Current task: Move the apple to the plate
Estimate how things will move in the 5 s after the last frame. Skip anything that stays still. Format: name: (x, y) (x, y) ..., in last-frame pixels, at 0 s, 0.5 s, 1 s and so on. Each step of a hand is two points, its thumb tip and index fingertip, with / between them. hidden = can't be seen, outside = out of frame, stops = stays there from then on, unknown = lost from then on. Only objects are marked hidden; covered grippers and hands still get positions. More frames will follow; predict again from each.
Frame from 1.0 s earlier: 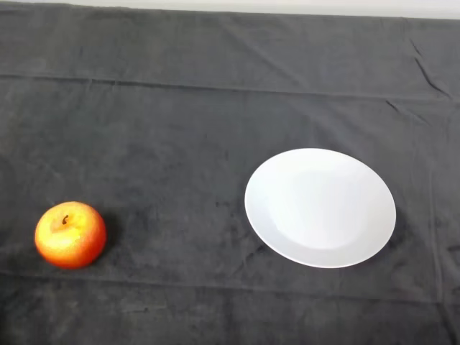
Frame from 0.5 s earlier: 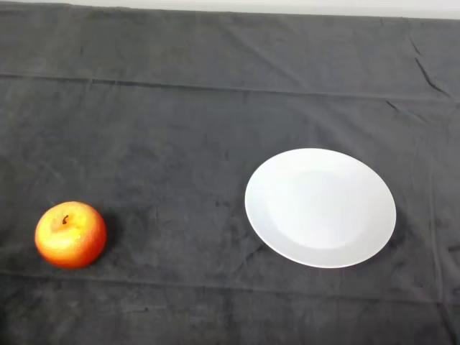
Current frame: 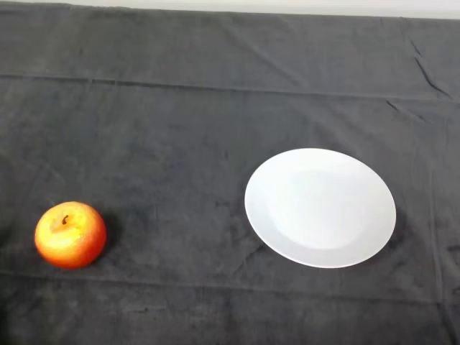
red and yellow apple: (70, 235) (70, 235) (70, 235) (70, 235) (79, 234) (83, 229) (80, 224) (135, 178) (214, 171) (259, 183) (288, 187)
black robot hand: outside (17, 193)/(0, 122) (93, 198)/(0, 104) (134, 234)/(6, 110) (139, 259)/(35, 131) (126, 246)/(98, 180) (125, 240)/(98, 179) (171, 206)/(157, 136) (247, 206)/(244, 132) (285, 221)/(297, 149) (310, 227)/(329, 157)

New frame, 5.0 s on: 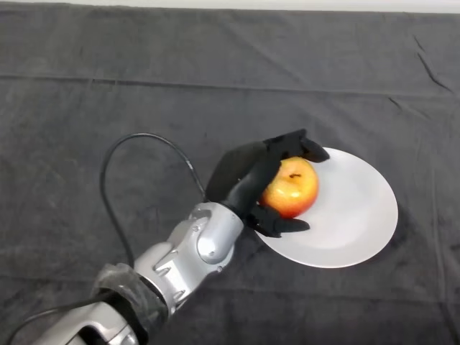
red and yellow apple: (288, 187) (308, 197) (319, 196) (305, 175) (338, 182) (367, 204) (344, 183) (311, 170) (314, 188) (308, 199) (343, 199)
black robot hand: (310, 227)/(329, 157) (327, 239)/(351, 170) (338, 236)/(362, 167) (333, 249)/(354, 103) (304, 207)/(304, 47) (247, 179)/(192, 1) (142, 181)/(21, 12) (46, 183)/(0, 43) outside outside outside

